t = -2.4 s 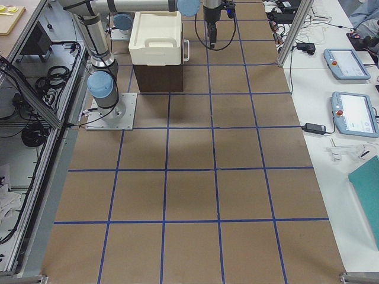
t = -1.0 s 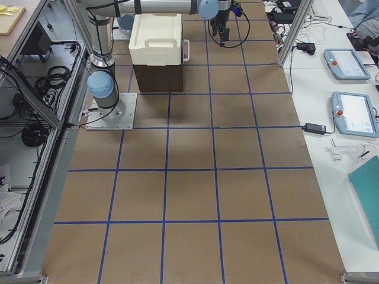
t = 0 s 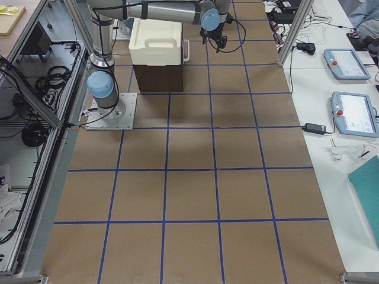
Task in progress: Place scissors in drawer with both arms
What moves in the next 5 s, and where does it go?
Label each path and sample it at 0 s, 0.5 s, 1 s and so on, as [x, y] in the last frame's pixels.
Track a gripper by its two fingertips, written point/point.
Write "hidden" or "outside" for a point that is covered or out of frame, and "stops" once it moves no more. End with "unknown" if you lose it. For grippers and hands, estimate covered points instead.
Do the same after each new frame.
robot's left gripper: outside [221, 0]/[210, 2] [222, 8]/[211, 8] [221, 10]/[210, 9] [220, 11]/[210, 10] [220, 12]/[210, 11] [220, 12]/[210, 11] [219, 13]/[211, 12] [216, 11]/[213, 11] [218, 9]/[215, 8] [218, 3]/[215, 3]
robot's right gripper: [204, 44]/[217, 52] [200, 47]/[214, 53] [197, 48]/[211, 53] [197, 48]/[212, 51] [193, 48]/[207, 51] [190, 48]/[204, 52] [189, 49]/[203, 53] [188, 49]/[202, 54] [187, 50]/[201, 55] stops

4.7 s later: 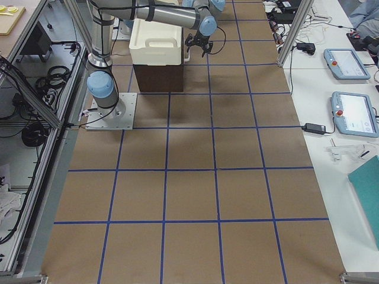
wooden drawer with white handle: [171, 54] [172, 54] [174, 53] [175, 53] [176, 53] [179, 53] [184, 53] [189, 53] [192, 53] [195, 53] [197, 54]
robot's left gripper: [219, 7]/[215, 7] [217, 0]/outside outside stops
robot's right gripper: [188, 52]/[201, 57] [189, 52]/[202, 56] [191, 52]/[204, 55] [190, 53]/[204, 56] [191, 53]/[205, 56] [195, 53]/[209, 54] [199, 54]/[212, 55] [206, 53]/[219, 54] [212, 54]/[226, 54] [214, 55]/[228, 55] [215, 55]/[230, 55]

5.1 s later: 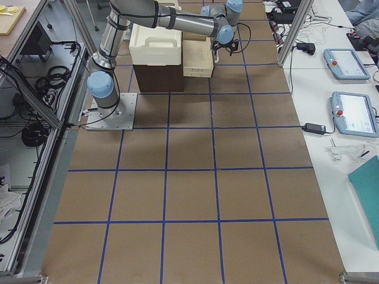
orange-handled scissors: hidden hidden hidden hidden hidden hidden [201, 22] [199, 28] [196, 37] [196, 42] [196, 46]
robot's left gripper: outside outside outside [216, 0]/outside [217, 3]/[213, 3] [215, 8]/[211, 8] [209, 20]/[204, 20] [201, 32]/[197, 32] [197, 40]/[192, 40] [197, 43]/[192, 43] [201, 40]/[190, 40]
robot's right gripper: [215, 55]/[229, 55] [215, 53]/[229, 53] [213, 42]/[228, 42] [207, 31]/[224, 33] [203, 29]/[220, 34] [204, 28]/[217, 36] [202, 27]/[210, 38] [203, 27]/[209, 38] [205, 30]/[209, 41] stops

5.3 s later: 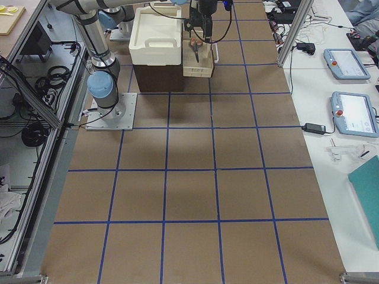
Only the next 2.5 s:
robot's left gripper: [204, 34]/[192, 35] [210, 13]/[201, 19] outside/[209, 1] outside outside outside

